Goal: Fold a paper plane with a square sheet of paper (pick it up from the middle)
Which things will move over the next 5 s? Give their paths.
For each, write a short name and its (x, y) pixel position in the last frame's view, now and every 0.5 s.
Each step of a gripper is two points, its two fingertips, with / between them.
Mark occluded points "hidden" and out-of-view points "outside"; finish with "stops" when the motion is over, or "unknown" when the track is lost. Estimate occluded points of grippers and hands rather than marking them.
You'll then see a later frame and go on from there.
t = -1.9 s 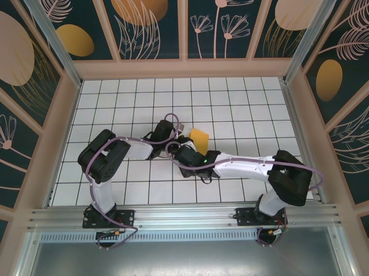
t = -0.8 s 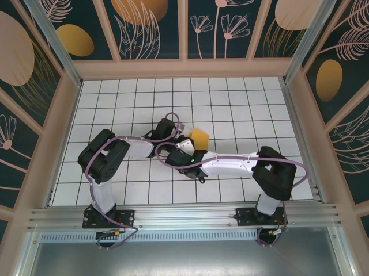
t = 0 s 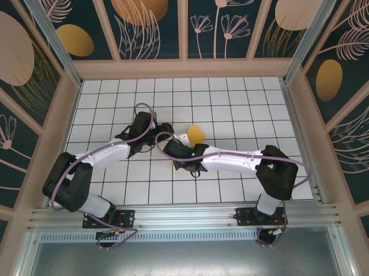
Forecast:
orange folded paper: (188, 147) (182, 149) stops
robot's left gripper: (164, 135)/(172, 130) (162, 144)/(163, 144) (169, 156)/(169, 156) (172, 162)/(172, 162) stops

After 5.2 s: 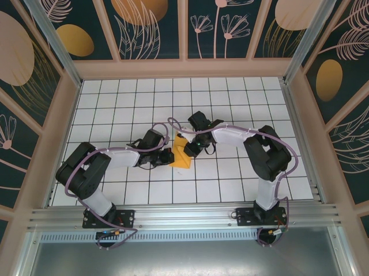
robot's left gripper: (173, 160)/(173, 160) (173, 160)/(173, 160) (173, 160)/(173, 160) (173, 152)/(175, 151) (178, 146)/(179, 146) (178, 150)/(179, 149) stops
robot's right gripper: (187, 153)/(187, 152) (187, 154)/(187, 153) (187, 154)/(188, 153) (187, 154)/(187, 153) (187, 154)/(187, 153) (187, 154)/(187, 153) (186, 154)/(188, 152) (185, 151)/(186, 150) (180, 161)/(180, 161) (182, 164)/(182, 164) (184, 164)/(184, 164)

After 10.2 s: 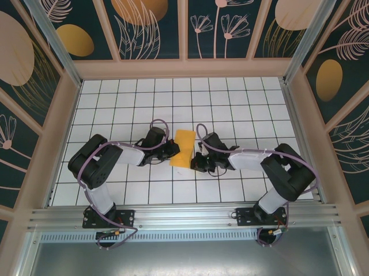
robot's left gripper: (179, 150)/(179, 150) (179, 150)/(179, 150) (177, 149)/(180, 148) (180, 152)/(182, 151) (184, 156)/(186, 155) (183, 154)/(184, 154) (181, 152)/(183, 152) (177, 148)/(179, 147) (174, 144)/(176, 143) (169, 136)/(171, 135) (179, 143)/(180, 143)
robot's right gripper: (191, 167)/(191, 167) (184, 159)/(184, 159) (187, 163)/(187, 163) (186, 163)/(186, 163) (186, 163)/(186, 163) (186, 163)/(186, 163) (186, 163)/(186, 163) (186, 163)/(186, 163) (186, 163)/(186, 163) (186, 163)/(186, 163) (188, 149)/(192, 150)

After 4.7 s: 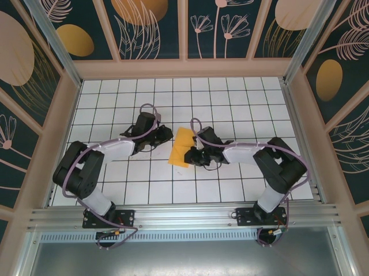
robot's left gripper: (171, 135)/(172, 135) (181, 147)/(181, 147) (181, 150)/(182, 150) (181, 150)/(182, 150) (181, 150)/(182, 150) (178, 149)/(180, 148) (153, 133)/(157, 131) (128, 138)/(132, 134) (138, 143)/(142, 141) (176, 153)/(179, 152) (177, 149)/(181, 147)
robot's right gripper: (185, 161)/(187, 162) (190, 153)/(194, 155) (189, 157)/(194, 159) (188, 156)/(192, 158) (186, 153)/(190, 155) (187, 154)/(187, 154) (208, 132)/(208, 132) (191, 158)/(192, 158) (180, 149)/(185, 149) (201, 155)/(204, 156) (195, 151)/(201, 153)

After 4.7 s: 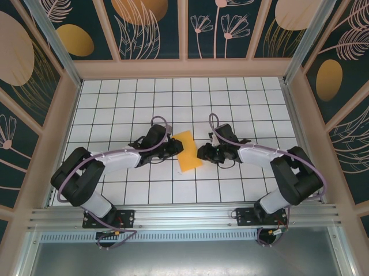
robot's left gripper: (180, 149)/(183, 148) (175, 150)/(179, 148) (175, 152)/(179, 150) (183, 148)/(186, 147) (174, 148)/(180, 147) (181, 164)/(191, 171) (184, 167)/(194, 176) (187, 169)/(189, 170) (190, 171)/(191, 171) stops
robot's right gripper: (198, 156)/(203, 158) (192, 147)/(197, 149) (196, 152)/(196, 153) (199, 155)/(199, 155) (197, 154)/(199, 155) (196, 152)/(197, 153) (195, 152)/(197, 153) (196, 153)/(197, 154) (202, 146)/(206, 148) (195, 142)/(196, 142) (194, 148)/(195, 148)

